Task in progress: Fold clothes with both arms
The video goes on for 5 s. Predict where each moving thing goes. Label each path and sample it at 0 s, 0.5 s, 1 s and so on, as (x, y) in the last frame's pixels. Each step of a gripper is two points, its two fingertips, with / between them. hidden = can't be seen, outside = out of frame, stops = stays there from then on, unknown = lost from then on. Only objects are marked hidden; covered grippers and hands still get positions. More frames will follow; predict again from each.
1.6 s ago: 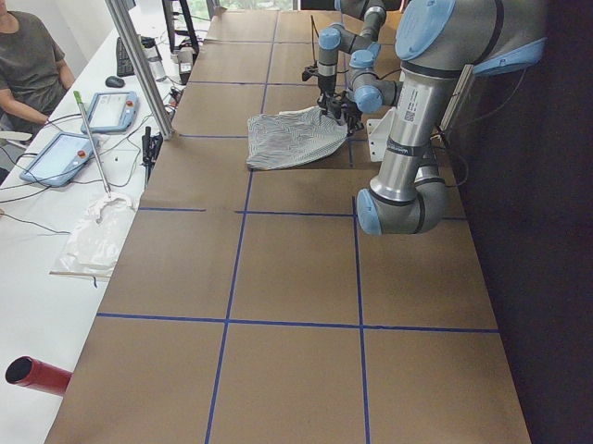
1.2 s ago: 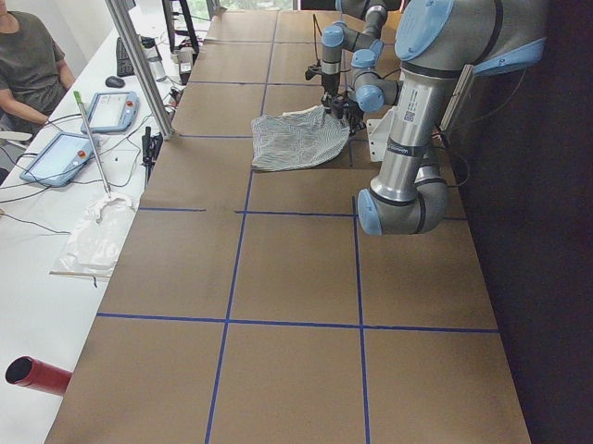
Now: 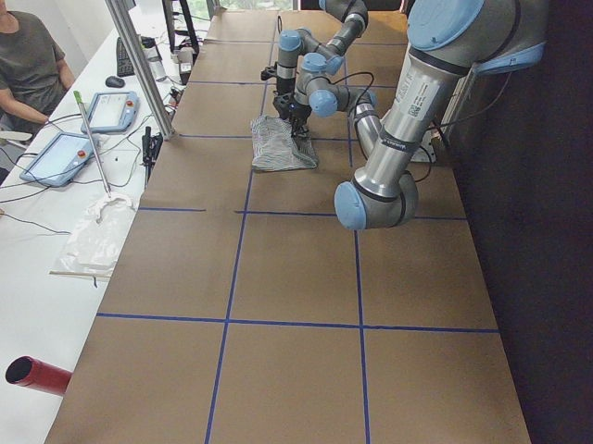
robot's left gripper: (296, 138)/(295, 138) (248, 159)/(245, 151) (250, 162)/(245, 144) (269, 149)/(258, 135) (281, 136)/(267, 127) (278, 133)/(267, 126) (279, 133)/(269, 128) (279, 134)/(270, 130) (282, 134)/(273, 130) (285, 134)/(276, 130) (285, 134)/(279, 132)
robot's right gripper: (285, 119)/(285, 119) (251, 120)/(259, 114) (244, 112)/(255, 103) (242, 102)/(250, 92) (243, 100)/(250, 90) (244, 99)/(251, 90) (245, 99)/(252, 89) (246, 94)/(252, 85) stops

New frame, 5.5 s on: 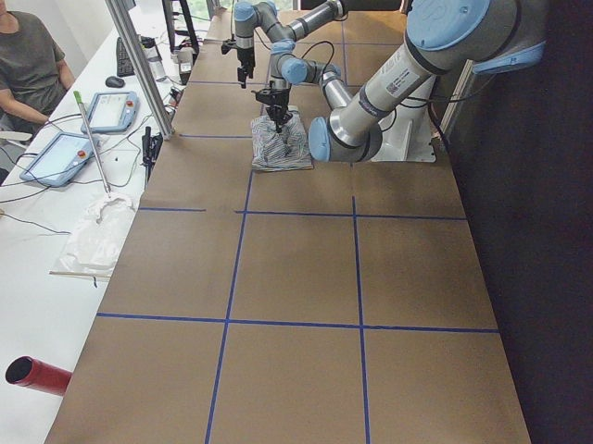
robot's left gripper: (278, 133)/(278, 133) (262, 128)/(262, 127) (250, 126)/(249, 126) (248, 134)/(236, 126) (252, 146)/(237, 134) (255, 159)/(242, 146) (253, 159)/(241, 145) (252, 161)/(240, 146) (252, 161)/(240, 147) (251, 160)/(240, 144) (247, 162)/(242, 144)
robot's right gripper: (245, 90)/(252, 81) (245, 90)/(252, 81) (245, 90)/(252, 81) (246, 89)/(252, 80) (252, 88)/(258, 79) (267, 107)/(270, 94) (268, 121)/(269, 106) (265, 127)/(265, 111) (250, 120)/(249, 104) (239, 108)/(237, 93) (244, 74)/(242, 61)

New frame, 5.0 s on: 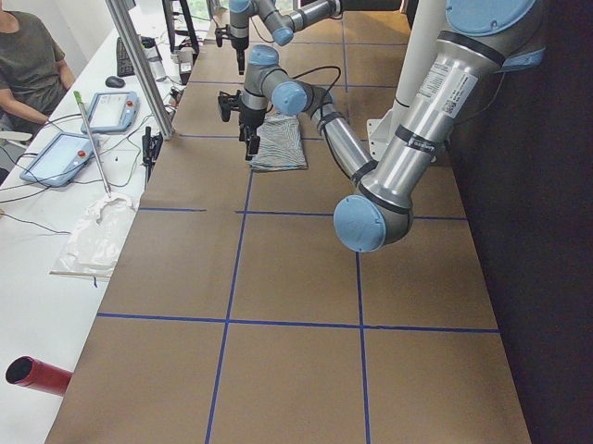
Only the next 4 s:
robot's left gripper: (247, 160)/(242, 143) (225, 194)/(233, 175) (210, 260)/(231, 237) (226, 313)/(245, 284) (237, 337)/(253, 306) (242, 329)/(255, 297) (244, 326)/(255, 294) stops
robot's right gripper: (242, 78)/(241, 65) (260, 31)/(257, 20) (283, 7)/outside (293, 7)/(290, 1) (293, 12)/(291, 6) stops

